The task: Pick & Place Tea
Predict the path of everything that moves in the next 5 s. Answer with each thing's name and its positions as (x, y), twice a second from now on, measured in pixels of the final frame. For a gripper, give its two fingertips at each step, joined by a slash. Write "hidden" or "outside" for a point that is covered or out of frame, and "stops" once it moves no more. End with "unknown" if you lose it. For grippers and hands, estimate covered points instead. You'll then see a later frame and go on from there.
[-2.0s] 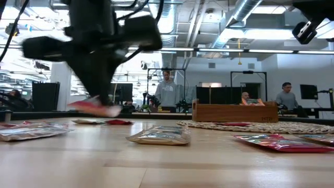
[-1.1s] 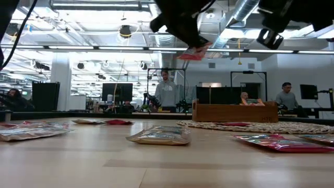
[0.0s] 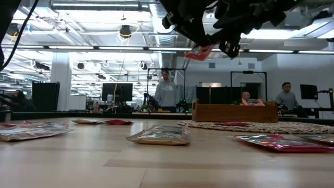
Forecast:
orange tea packet: (202, 48) (202, 48) (202, 48) (202, 48) (202, 49) (205, 47) (204, 48) (204, 48) (209, 54) (219, 63) (229, 72)
robot's left gripper: (206, 43)/(207, 43) (207, 42)/(209, 42) (208, 42)/(209, 42) (206, 45)/(207, 45) (205, 45)/(206, 45) (211, 41)/(212, 41) (210, 41)/(211, 41) (210, 42)/(211, 41) (210, 42)/(211, 41) (204, 43)/(209, 42) (190, 34)/(197, 37)
robot's right gripper: (214, 29)/(212, 38) (212, 33)/(210, 41) (215, 41)/(215, 42) (216, 41)/(216, 41) (221, 36)/(218, 47) (220, 37)/(216, 50) (214, 38)/(210, 49) (214, 44)/(213, 50) (214, 48)/(214, 48) (217, 54)/(217, 54) (242, 72)/(242, 72)

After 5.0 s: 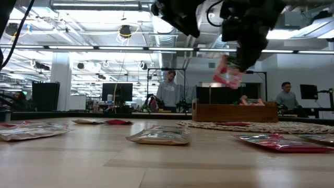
orange tea packet: (229, 72) (248, 66) (253, 83) (254, 93) (255, 95) (256, 96) (257, 96) (256, 98) (256, 101) (256, 104) (255, 106)
robot's left gripper: (190, 34)/(197, 37) (155, 62)/(160, 67) (148, 76)/(153, 82) (151, 69)/(156, 73) (154, 67)/(160, 71) (154, 67)/(160, 71) (156, 67)/(162, 71) (158, 66)/(163, 70) stops
robot's right gripper: (242, 72)/(242, 72) (261, 62)/(261, 62) (262, 81)/(262, 81) (262, 89)/(262, 89) (261, 90)/(261, 90) (267, 92)/(267, 92) (265, 92)/(265, 92) (267, 94)/(267, 94) (264, 96)/(264, 96) (265, 103)/(265, 103) (265, 100)/(264, 100)

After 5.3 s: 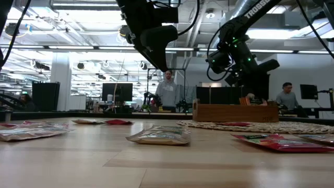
robot's left gripper: (159, 68)/(165, 71) (160, 68)/(165, 71) (160, 68)/(166, 71) (159, 68)/(166, 71) (160, 76)/(169, 75) (152, 93)/(163, 89) (125, 70)/(132, 63) (124, 54)/(126, 42) (134, 48)/(134, 36) (114, 50)/(114, 38) (94, 57)/(94, 46)
robot's right gripper: (267, 99)/(264, 100) (272, 96)/(270, 97) (262, 86)/(260, 87) (266, 51)/(264, 54) (281, 38)/(277, 42) (277, 46)/(272, 52) (266, 40)/(262, 45) (263, 28)/(259, 33) (258, 4)/(254, 9) (258, 26)/(257, 28) (258, 25)/(257, 27)

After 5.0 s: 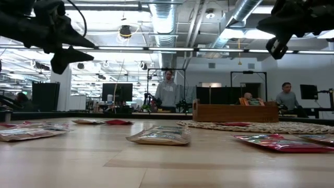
robot's left gripper: (94, 57)/(94, 46) (90, 70)/(91, 60) (89, 71)/(90, 61) (88, 73)/(89, 63) (86, 75)/(87, 65) stops
robot's right gripper: (258, 25)/(257, 27) (239, 13)/(238, 15) (228, 21)/(227, 27) (229, 67)/(235, 81) (221, 94)/(235, 106) (218, 94)/(231, 105) (220, 89)/(235, 104) (219, 85)/(237, 105) (218, 87)/(239, 98) (219, 116)/(242, 120) (216, 115)/(239, 118)

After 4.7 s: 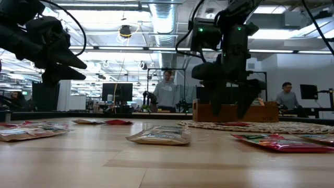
robot's right gripper: (216, 114)/(239, 118) (219, 118)/(241, 121) (217, 119)/(239, 122) (209, 117)/(230, 121) (211, 117)/(231, 122) (212, 116)/(235, 122) (217, 109)/(239, 114) (216, 111)/(241, 115) (216, 114)/(242, 118) (218, 120)/(245, 124) (221, 128)/(246, 130)

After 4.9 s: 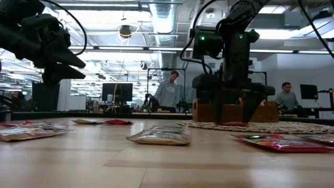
robot's right gripper: (219, 124)/(244, 126) (220, 126)/(245, 127) (223, 126)/(244, 127) (226, 126)/(243, 126) (227, 122)/(239, 123) (229, 117)/(236, 117) (222, 116)/(229, 117) (224, 114)/(235, 117) (221, 113)/(230, 116) (211, 107)/(232, 116) (209, 109)/(235, 117)

